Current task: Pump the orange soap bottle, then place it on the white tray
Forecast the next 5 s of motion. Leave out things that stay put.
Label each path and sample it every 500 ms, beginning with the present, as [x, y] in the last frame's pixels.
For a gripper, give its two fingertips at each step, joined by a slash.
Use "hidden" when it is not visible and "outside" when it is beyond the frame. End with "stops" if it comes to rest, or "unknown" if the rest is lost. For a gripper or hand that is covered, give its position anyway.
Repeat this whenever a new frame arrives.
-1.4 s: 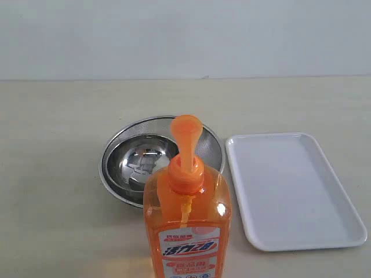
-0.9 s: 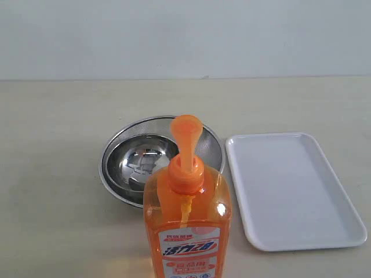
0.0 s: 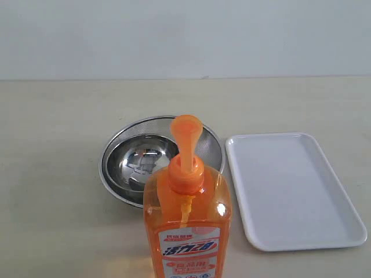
robot's left gripper: outside outside outside outside outside [42, 142]/[44, 144] [84, 164]/[87, 167] [114, 211]/[115, 214] [111, 252]/[112, 256] [105, 214]/[107, 217] [134, 250]/[135, 253]

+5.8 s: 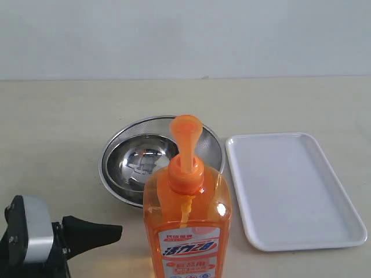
orange soap pump bottle: [187, 212] [186, 209] [186, 206] [186, 205] [186, 205] [188, 204] [192, 202] [195, 203] [206, 208] [210, 210] [210, 209]
robot's left gripper: [121, 228]/outside [135, 199]/[165, 258] [131, 204]/[160, 255] [132, 204]/[166, 268] [135, 201]/[167, 269] [148, 166]/[182, 233] [163, 169]/[193, 243] [193, 165]/[220, 241] [207, 179]/[226, 235] [208, 182]/[226, 235] [208, 182]/[226, 235]

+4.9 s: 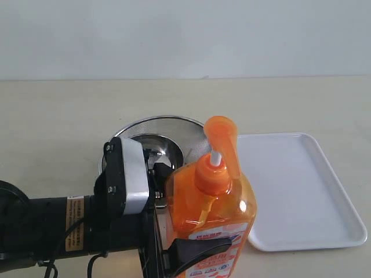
orange soap pump bottle: [210, 210] [210, 208] [201, 183] [122, 110] [43, 98] [45, 118] [70, 124] [75, 127] [80, 128] [83, 129] [85, 130]
robot's left gripper: [208, 182]/[226, 235] [207, 181]/[226, 233] [198, 157]/[221, 206] [114, 83]/[151, 121] outside/[44, 74] [21, 99]/[68, 112] [53, 101]/[96, 117] [56, 105]/[97, 119] [62, 106]/[102, 121] [64, 109]/[104, 124] [66, 108]/[106, 123]
robot's right gripper: outside outside outside outside outside outside [365, 50]/[365, 50] outside [83, 6]/[84, 6] [82, 28]/[82, 28] [97, 29]/[97, 29]

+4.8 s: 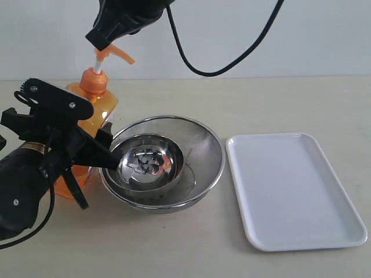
orange soap pump bottle: [85, 130] [85, 130] [84, 129] [85, 130] [82, 130] [80, 130] [87, 129] [87, 129] [83, 129] [79, 128] [75, 127]
robot's left gripper: [67, 108]/[106, 124] [66, 107]/[106, 123] [65, 107]/[104, 123] [67, 107]/[105, 123] [63, 107]/[102, 123] [63, 107]/[102, 123] [66, 107]/[105, 123] [67, 107]/[106, 123] [67, 107]/[106, 123] [66, 107]/[105, 122] [59, 107]/[99, 121]
robot's right gripper: [97, 28]/[97, 27] [99, 38]/[99, 38] [98, 42]/[99, 42] [99, 52]/[99, 52] [100, 59]/[100, 59] [100, 59]/[100, 59] [100, 34]/[100, 34] [100, 7]/[100, 7] [102, 43]/[102, 43] [99, 52]/[99, 52] [79, 61]/[79, 60]

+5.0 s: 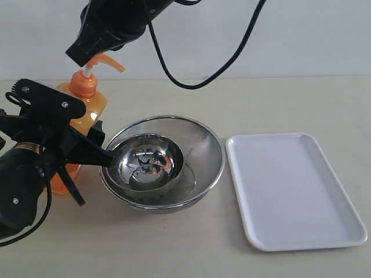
orange soap pump bottle: [75, 127] [81, 127] [85, 127] [79, 127] [74, 127] [63, 110] [46, 87] [56, 58] [100, 40] [134, 44] [195, 52]
robot's left gripper: [59, 107]/[99, 121] [59, 107]/[99, 121] [67, 107]/[106, 122] [60, 107]/[100, 121] [55, 108]/[96, 120] [43, 93]/[87, 104] [21, 69]/[69, 78] [28, 36]/[78, 44] [74, 1]/[124, 14] outside/[148, 13] [181, 11]/[226, 29]
robot's right gripper: [79, 61]/[79, 60] [78, 52]/[78, 52] outside outside outside outside outside outside outside outside outside

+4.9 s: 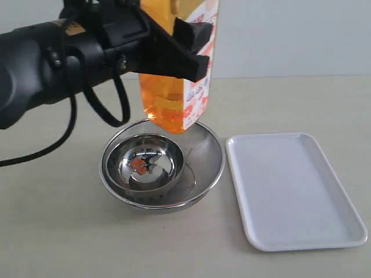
orange soap pump bottle: [179, 49] [263, 63] [292, 89] [296, 104] [296, 102] [297, 101] [293, 115] [292, 117] [297, 122] [301, 128] [299, 136]
robot's left gripper: [162, 7]/[207, 25] [249, 31]/[296, 54] [277, 59]/[323, 80] [281, 74]/[324, 96] [281, 72]/[324, 94] [282, 70]/[325, 93] [281, 83]/[322, 105] [280, 88]/[320, 111] [284, 86]/[326, 107] [287, 96]/[328, 118] [285, 106]/[324, 129]

